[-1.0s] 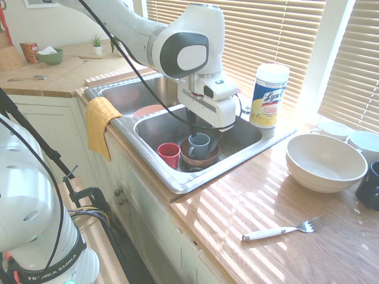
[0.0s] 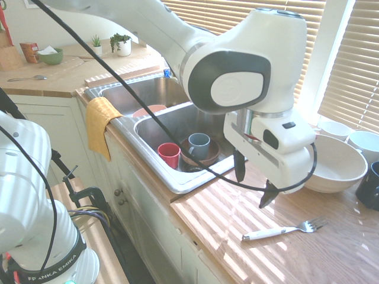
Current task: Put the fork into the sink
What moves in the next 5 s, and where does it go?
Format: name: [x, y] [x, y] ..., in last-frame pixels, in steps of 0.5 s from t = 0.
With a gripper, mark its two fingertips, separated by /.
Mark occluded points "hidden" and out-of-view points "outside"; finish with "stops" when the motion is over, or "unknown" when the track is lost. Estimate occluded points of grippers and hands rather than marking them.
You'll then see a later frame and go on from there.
fork with white handle: [285, 230] [285, 230] [285, 230] [285, 229] [284, 227] [282, 210] [269, 152] [227, 127] [203, 139] [205, 153] [210, 158]
gripper: [261, 199]/[240, 176] [273, 241]/[252, 212] [277, 247]/[255, 218] [275, 246]/[257, 222] [268, 236]/[260, 226] [268, 227]/[267, 225] [255, 153]/[254, 151] [206, 114]/[204, 113] [203, 139]/[203, 139] [198, 159]/[198, 158] [202, 162]/[202, 161]

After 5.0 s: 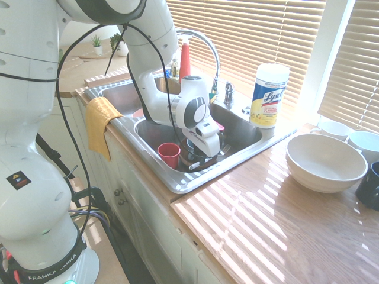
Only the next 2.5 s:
gripper: [202, 162]/[202, 161] [211, 163]/[211, 162] [211, 169]/[210, 168] [204, 179]/[203, 178] stops

